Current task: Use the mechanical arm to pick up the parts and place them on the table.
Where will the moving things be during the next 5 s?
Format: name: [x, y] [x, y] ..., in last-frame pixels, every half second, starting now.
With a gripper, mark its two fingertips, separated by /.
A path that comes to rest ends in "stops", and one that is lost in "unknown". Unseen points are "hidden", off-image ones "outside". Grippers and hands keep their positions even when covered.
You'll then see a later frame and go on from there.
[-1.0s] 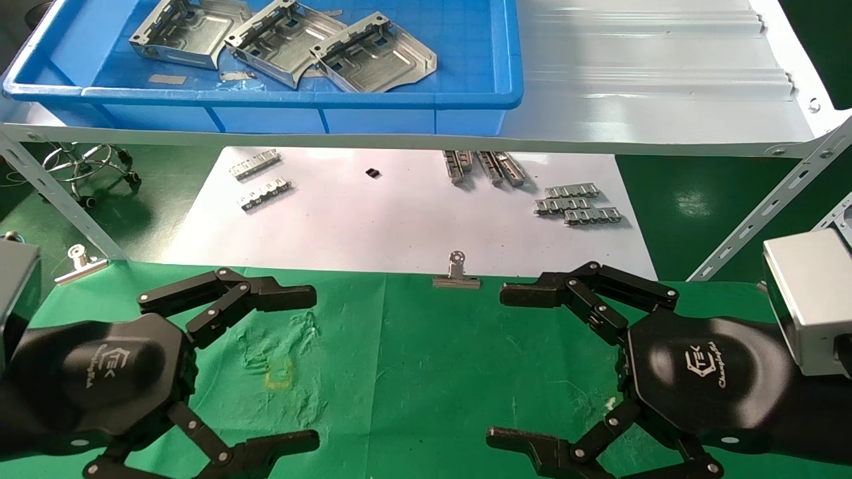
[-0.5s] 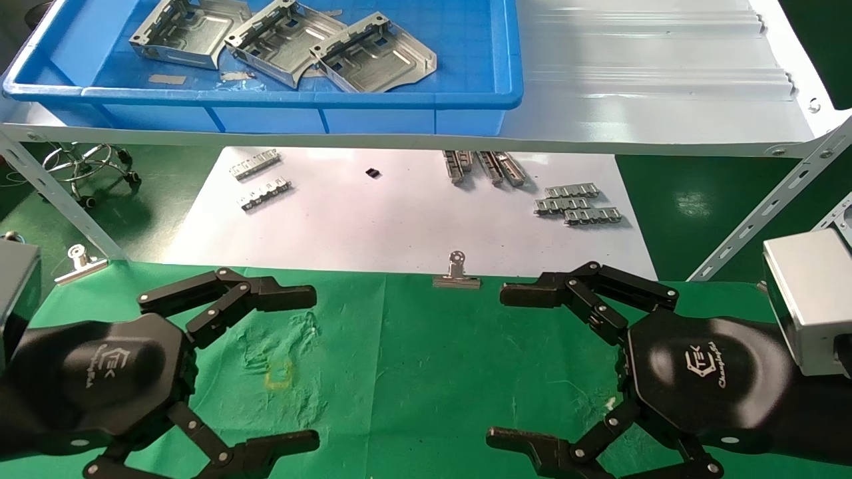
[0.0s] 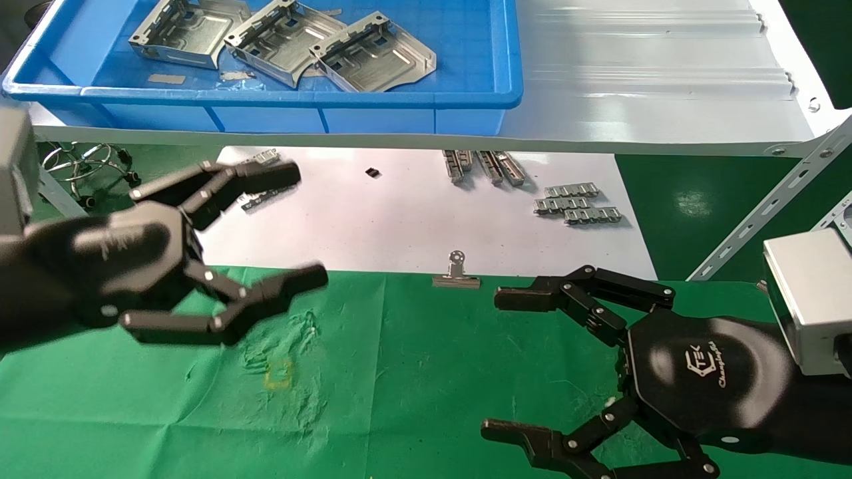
stamped silver metal bracket: [285, 43] [285, 43] [285, 43] [285, 43] [285, 43] [285, 44] [275, 23] [297, 44] [296, 181] [278, 353] [268, 391]
robot's left gripper: [299, 276]/[279, 192] [293, 97]/[253, 48] [268, 47]/[223, 13] [257, 48]/[210, 17] [268, 46]/[226, 16] [263, 45]/[237, 26] [248, 19]/[238, 12] [263, 6]/outside [266, 130]/[263, 119] [266, 330]/[267, 318] [256, 380]/[257, 370]
robot's right gripper: [451, 438]/[460, 309] [440, 414]/[447, 325] [433, 383]/[437, 349] [433, 369]/[434, 362] stops

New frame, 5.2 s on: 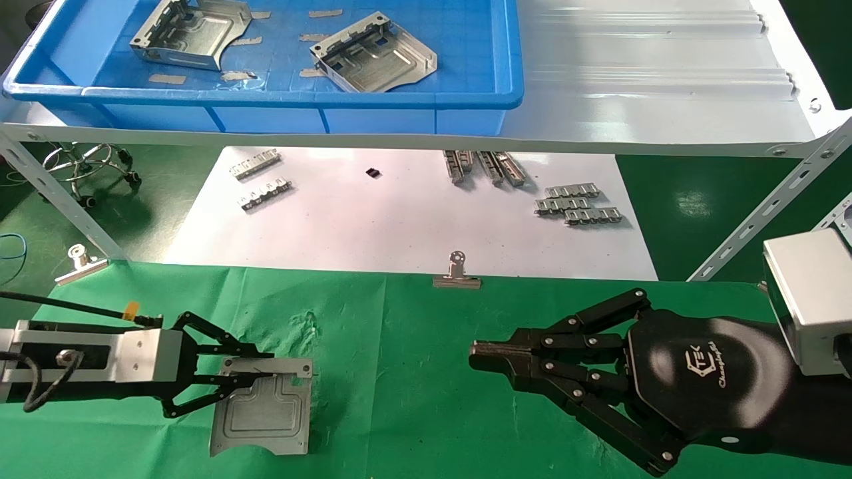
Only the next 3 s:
stamped silver metal bracket: [264, 406] [271, 392] [276, 385] stops
robot's left gripper: [256, 380]/[257, 370] [263, 372]/[264, 363] [266, 366]/[268, 348] [267, 388]/[271, 342] [281, 392]/[282, 320] [290, 397]/[288, 311] [291, 418]/[291, 316]
robot's right gripper: [433, 369]/[434, 362] [433, 369]/[434, 362] [433, 369]/[434, 362] [433, 369]/[434, 362] [433, 380]/[436, 352] [438, 411]/[446, 327] [450, 436]/[459, 310]

